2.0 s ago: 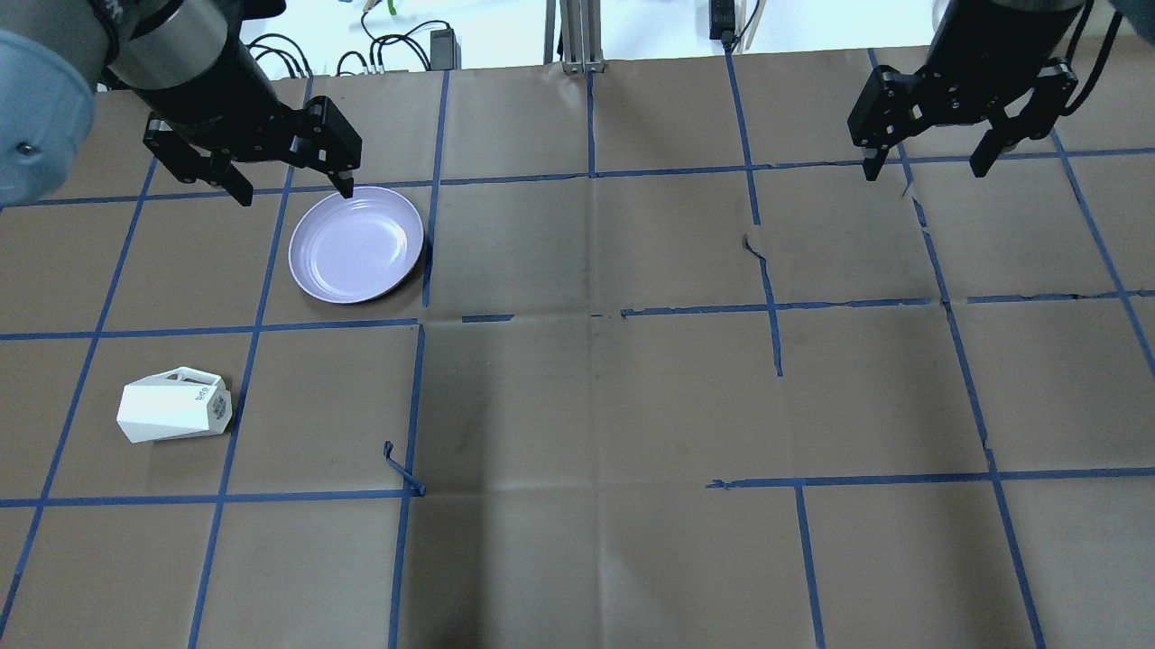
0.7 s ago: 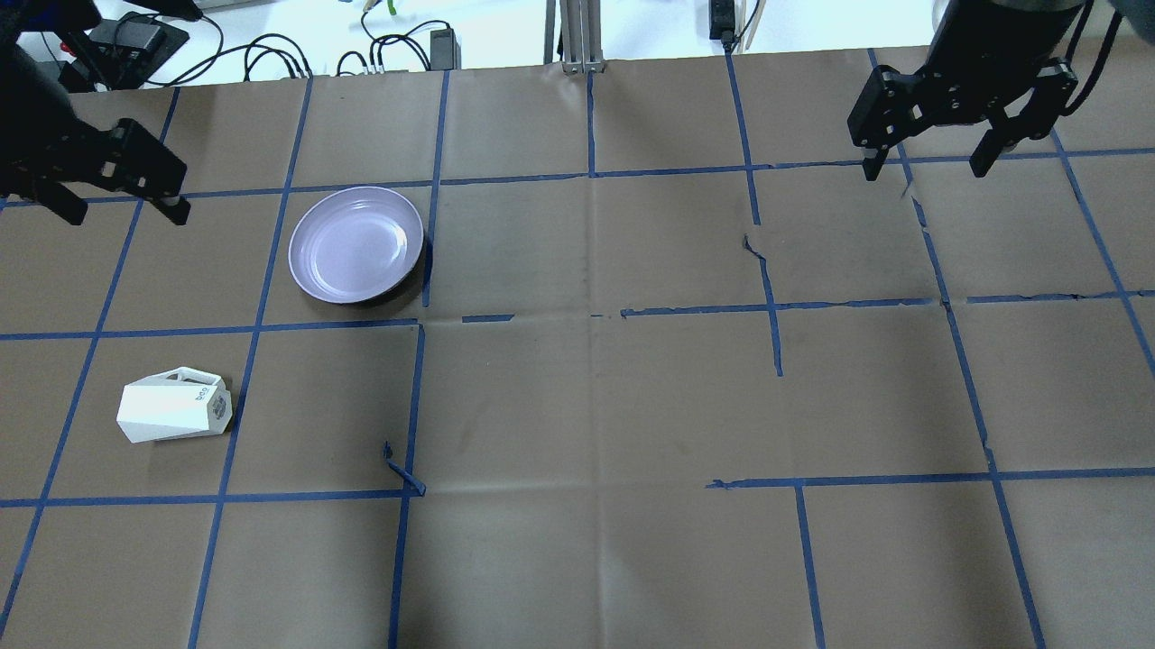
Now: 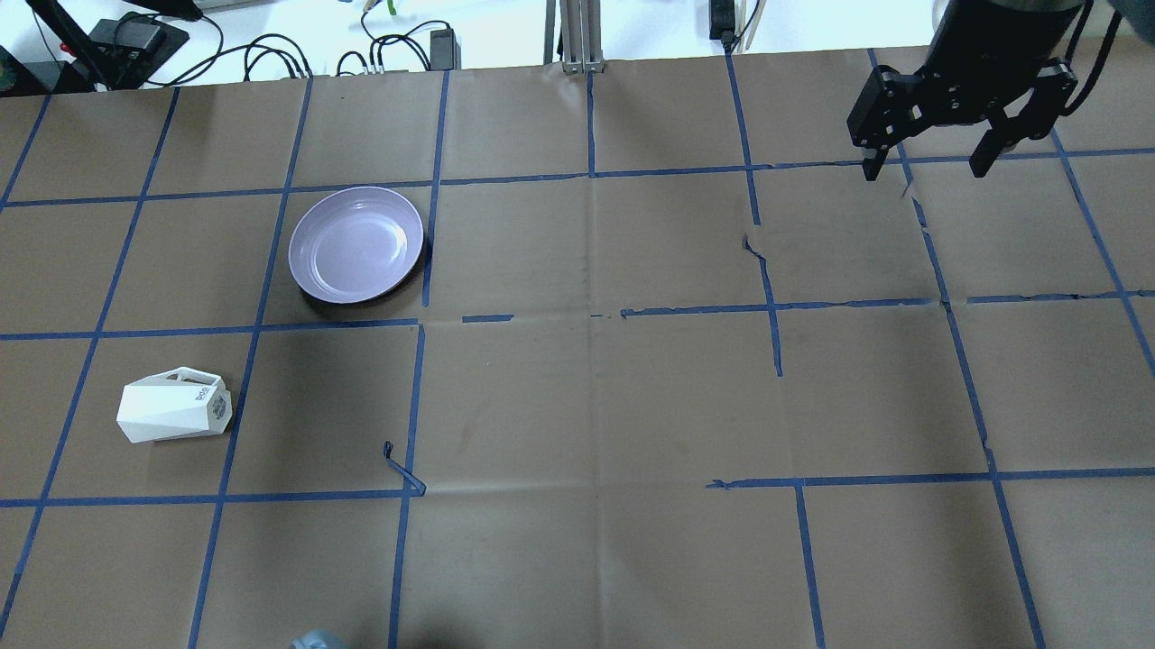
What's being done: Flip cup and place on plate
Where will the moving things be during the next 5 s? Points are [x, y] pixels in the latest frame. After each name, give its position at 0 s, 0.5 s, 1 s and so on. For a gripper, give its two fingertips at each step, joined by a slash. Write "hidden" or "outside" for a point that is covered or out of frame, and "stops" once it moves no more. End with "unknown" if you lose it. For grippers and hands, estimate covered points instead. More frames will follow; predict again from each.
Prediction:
white faceted cup: [175, 406] [175, 406] [175, 406] [175, 406] [175, 406] [175, 406] [175, 406] [174, 401] [154, 381] [152, 329] [192, 274]
robot's left gripper: outside outside outside outside [49, 369]/[57, 366] [121, 387]/[114, 383] [151, 406]/[138, 399] [154, 404]/[150, 401] [130, 373]/[129, 372] [139, 328]/[139, 327] [189, 268]/[192, 268]

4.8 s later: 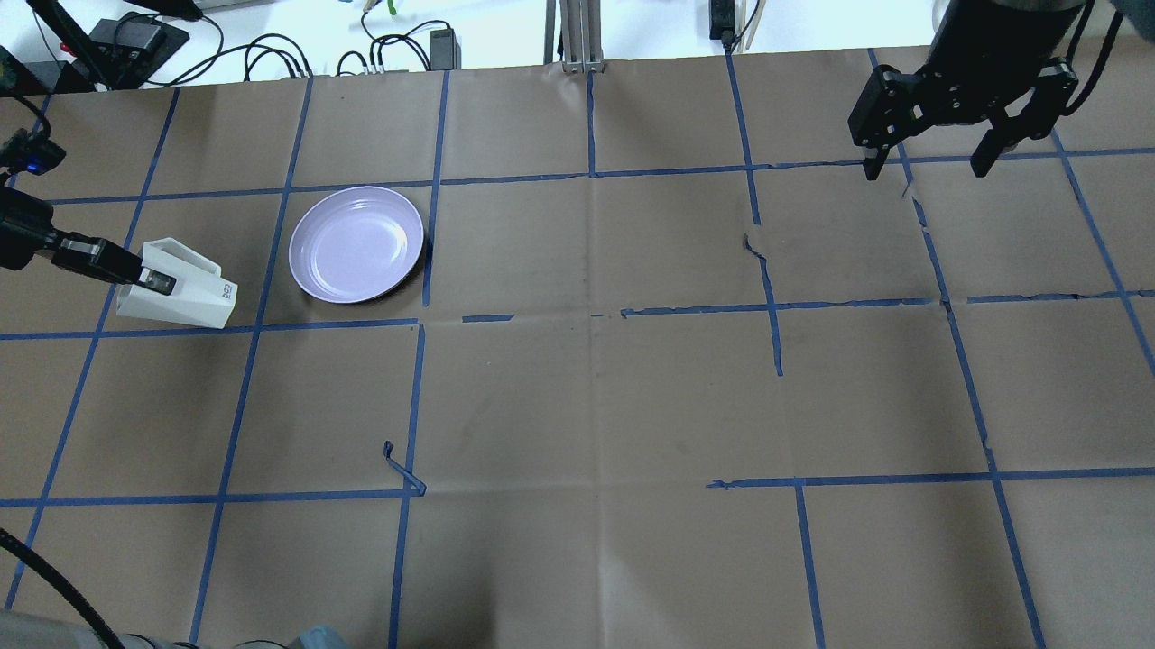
white faceted cup: [175, 288] [227, 245] [299, 221] [324, 228] [340, 240] stops
robot's left gripper: [171, 288]/[173, 288] [238, 236]/[242, 236] [316, 209]/[320, 210] [348, 218]/[353, 219] [356, 234]/[361, 235] [356, 237]/[365, 240] [337, 230]/[382, 241] [317, 215]/[378, 224] [289, 203]/[365, 203] [254, 212]/[344, 210] [257, 225]/[348, 223]

